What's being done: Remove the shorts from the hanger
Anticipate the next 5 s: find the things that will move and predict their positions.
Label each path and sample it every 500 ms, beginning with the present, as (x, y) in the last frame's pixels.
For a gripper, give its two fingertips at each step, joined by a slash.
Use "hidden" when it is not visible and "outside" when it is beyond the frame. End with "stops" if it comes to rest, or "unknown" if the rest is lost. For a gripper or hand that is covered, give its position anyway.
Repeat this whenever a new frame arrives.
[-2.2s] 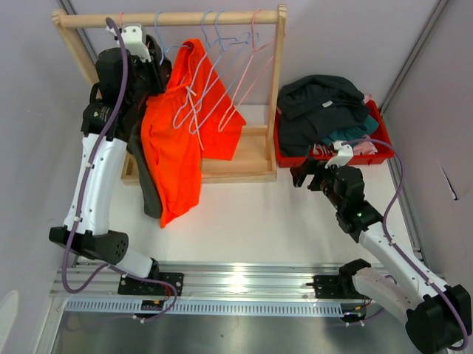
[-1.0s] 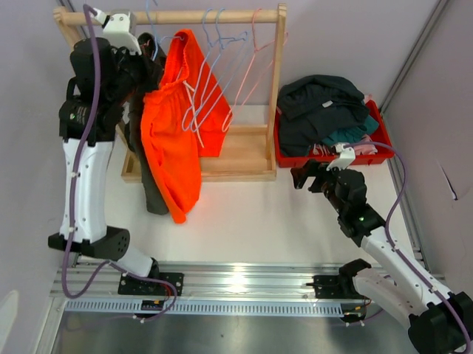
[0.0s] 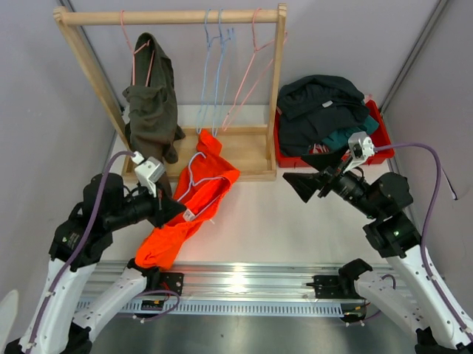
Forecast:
orange shorts: (188, 204) (194, 214) (197, 214) (200, 214) (224, 210) (235, 210) (219, 240) (290, 158) (340, 118) (338, 119) (339, 115)
light blue wire hanger: (195, 195) (191, 186) (196, 184) (200, 182) (212, 181) (216, 170) (213, 153) (173, 158) (161, 153) (165, 117) (171, 73)
robot's left gripper: (186, 206)/(186, 206) (181, 194)/(181, 194) (183, 194)/(183, 194) (185, 191)/(185, 191) (196, 196)/(196, 196) (197, 197)/(197, 197) (202, 179)/(202, 179) (159, 190)/(159, 190) (161, 182)/(161, 182) (173, 129)/(173, 129) (175, 72)/(175, 72)
robot's right gripper: (284, 173)/(301, 156) (281, 172)/(297, 152) (260, 173)/(274, 155) (259, 159)/(259, 159) (299, 147)/(299, 147) (300, 154)/(300, 154) (225, 216)/(225, 216) (330, 98)/(330, 98) (351, 27)/(352, 28) (311, 117)/(330, 125) (313, 135)/(334, 141)

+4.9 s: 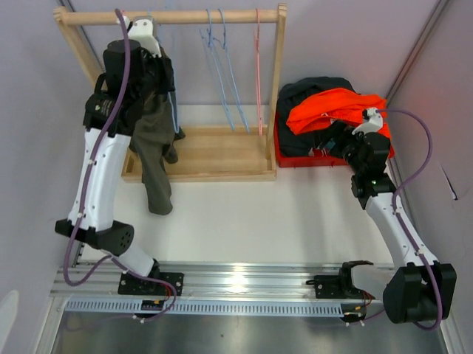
light blue wire hanger: (167, 75) (190, 65) (189, 72) stops
olive green shorts: (153, 119) (153, 119) (153, 119) (153, 119) (153, 119) (153, 119) (153, 119) (152, 117) (157, 128) (161, 182) (189, 217)
pink wire hanger: (137, 71) (137, 71) (137, 71) (137, 71) (137, 71) (137, 71) (137, 71) (135, 66) (140, 79) (155, 151) (193, 204)
robot's left gripper: (171, 74)/(171, 74) (192, 65)/(192, 65) (192, 68)/(197, 68) (152, 57)/(168, 57) (109, 77)/(143, 71) (120, 77)/(143, 73) (133, 67)/(138, 66) (135, 62)/(135, 62) (140, 66)/(140, 66) (151, 152)/(151, 152) (191, 213)/(191, 213)
robot's right gripper: (314, 131)/(334, 137) (311, 147)/(331, 153) (311, 148)/(331, 153) (311, 148)/(332, 153) (309, 152)/(330, 156) (307, 156)/(327, 159) (306, 156)/(327, 160) (306, 156)/(327, 160) (306, 157)/(326, 159) (291, 168)/(309, 159) (293, 187)/(308, 169)

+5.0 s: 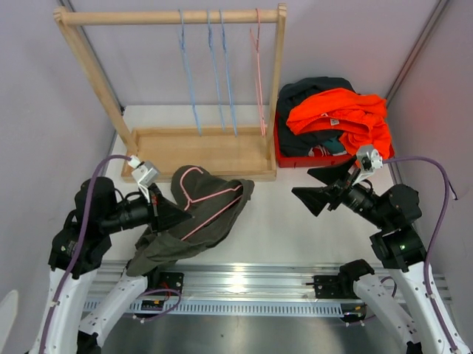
light blue wire hanger: (189, 74) (196, 73) (197, 72) (199, 70) (200, 72) (192, 73) (195, 72) (192, 73) (193, 73) (197, 72) (185, 71)
olive green shorts: (192, 220) (212, 211) (233, 201) (231, 211) (265, 176) (335, 101) (334, 114) (333, 118) stops
pink wire hanger: (197, 209) (201, 184) (207, 171) (208, 169) (168, 169) (139, 168) (141, 146) (150, 81) (163, 64) (176, 69) (161, 72)
robot's left gripper: (192, 213)/(192, 213) (191, 185)/(191, 185) (192, 183)/(192, 183) (192, 183)/(192, 183) (176, 167)/(176, 167) (133, 177)/(133, 177) (142, 149)/(142, 149) (145, 65)/(145, 65) (164, 51)/(164, 51) (167, 59)/(172, 58) (140, 81)/(170, 77)
robot's right gripper: (293, 187)/(308, 170) (277, 178)/(291, 161) (286, 152)/(286, 152) (285, 158)/(285, 158) (251, 176)/(251, 176) (350, 21)/(350, 21) (305, 123)/(326, 130) (309, 149)/(330, 156) (304, 159)/(323, 165) stops

